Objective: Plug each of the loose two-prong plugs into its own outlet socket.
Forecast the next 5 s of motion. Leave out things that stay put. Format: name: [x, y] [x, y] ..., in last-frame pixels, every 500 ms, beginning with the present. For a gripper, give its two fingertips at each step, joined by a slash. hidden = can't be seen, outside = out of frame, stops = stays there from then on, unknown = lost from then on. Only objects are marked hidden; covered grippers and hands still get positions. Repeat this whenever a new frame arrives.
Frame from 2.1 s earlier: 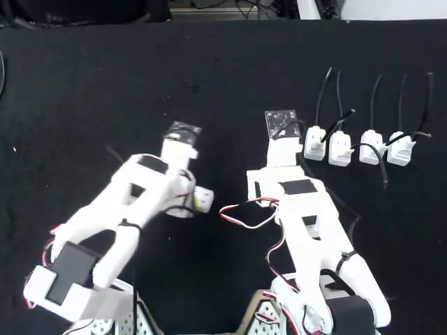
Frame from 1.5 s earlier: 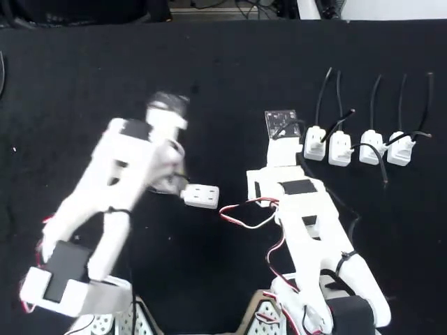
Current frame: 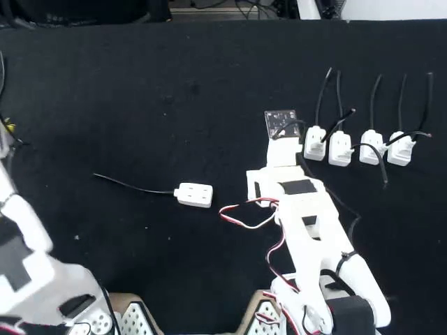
left gripper: [14, 126]/[3, 136] outside outside [5, 114]/[0, 124] [8, 112]/[0, 123] [3, 114]/[0, 124] outside outside outside outside outside

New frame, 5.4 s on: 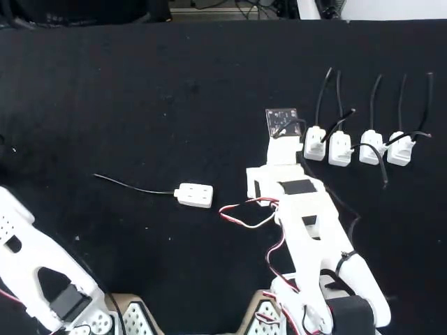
white two-prong plug with black cord: hidden hidden hidden hidden hidden [20, 145] [66, 150] [139, 184] [161, 218] [163, 227] [163, 228]
left gripper: outside outside outside outside outside [19, 131]/[14, 138] [70, 133]/[64, 139] [150, 173]/[143, 177] [170, 214]/[161, 213] [144, 211]/[130, 208] [106, 196]/[89, 195]
right gripper: [269, 194]/[279, 194] [269, 194]/[279, 194] [269, 194]/[279, 194] [269, 194]/[279, 194] [269, 194]/[279, 194] [269, 194]/[279, 194] [269, 194]/[279, 194] [269, 194]/[280, 194] [270, 194]/[280, 194] [253, 196]/[263, 194] [227, 204]/[235, 197]

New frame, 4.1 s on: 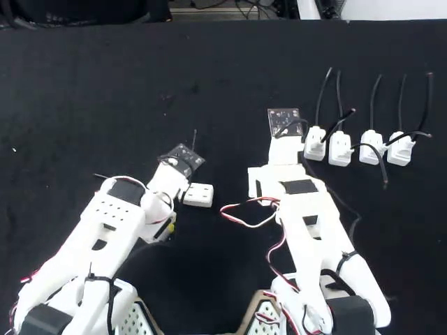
white two-prong plug with black cord: [163, 227] [163, 227] [163, 228] [163, 228] [169, 224] [177, 220] [184, 216] hidden hidden hidden hidden
left gripper: [172, 225]/[162, 222] [134, 206]/[119, 203] [96, 198]/[80, 197] [61, 202]/[45, 206] [50, 204]/[36, 208] [44, 204]/[30, 210] [39, 205]/[25, 210] [53, 201]/[39, 206] [66, 196]/[52, 201] [75, 193]/[61, 198] [75, 193]/[61, 198]
right gripper: [270, 194]/[280, 194] [246, 197]/[256, 194] [217, 210]/[223, 201] [181, 233]/[178, 217] [178, 231]/[175, 217] [180, 226]/[179, 214] [184, 221]/[183, 212] [204, 223]/[206, 214] [223, 224]/[229, 217] [237, 226]/[244, 219] [236, 226]/[244, 220]

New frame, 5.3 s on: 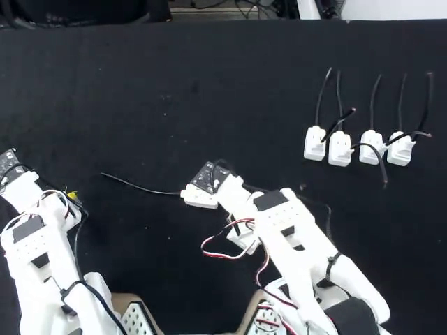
white two-prong plug with black cord: hidden hidden hidden hidden hidden hidden [165, 187] [160, 196] [157, 205] [159, 208] [167, 203]
left gripper: [75, 193]/[61, 198] [75, 193]/[61, 198] [80, 191]/[64, 195] [85, 190]/[68, 193] [89, 188]/[72, 191] [107, 171]/[86, 174] [125, 155]/[100, 158] [138, 163]/[108, 165] [149, 169]/[115, 170] [149, 168]/[115, 169] [141, 164]/[107, 166]
right gripper: [236, 226]/[244, 220] [234, 221]/[242, 215] [226, 216]/[233, 209] [218, 210]/[225, 203] [210, 204]/[217, 198] [185, 199]/[192, 191] [160, 193]/[168, 185] [156, 201]/[164, 193] [154, 209]/[161, 202] [155, 212]/[162, 204] [161, 206]/[169, 199]

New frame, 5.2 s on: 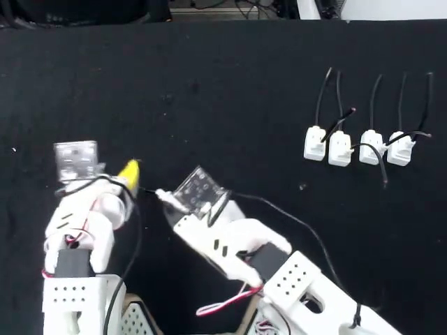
white two-prong plug with black cord: [171, 200] hidden hidden hidden hidden hidden hidden hidden [207, 186] stops
left gripper: [135, 161]/[101, 165] [136, 166]/[107, 169] [142, 163]/[122, 167] [137, 169]/[140, 171] [113, 201]/[140, 199] [122, 213]/[134, 214] [142, 211]/[131, 215] [141, 214]/[131, 218] stops
right gripper: [166, 203]/[173, 196] [184, 193]/[192, 186] [196, 188]/[204, 181] [198, 191]/[205, 184] [206, 195]/[214, 188] [215, 197]/[224, 191] [214, 194]/[223, 188] [209, 191]/[217, 186] [203, 188]/[211, 184] stops

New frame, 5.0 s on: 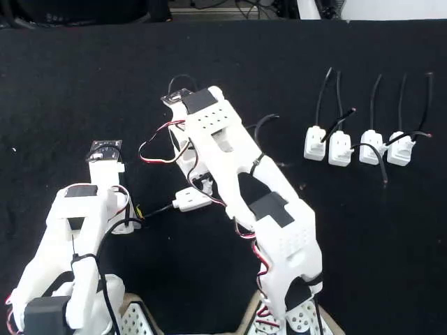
white two-prong plug with black cord: [207, 187] [206, 186] [205, 184] [210, 191] [208, 188] [207, 187] [208, 188] [208, 188] [205, 183] [210, 185] [234, 173]
right gripper: [204, 189]/[212, 185] [203, 188]/[210, 184] [201, 186]/[209, 182] [206, 193]/[214, 188] [205, 191]/[212, 186] [203, 189]/[211, 185] [205, 191]/[212, 186] [205, 191]/[212, 186] [201, 185]/[209, 181] [206, 187]/[214, 183] [230, 175]/[238, 171]

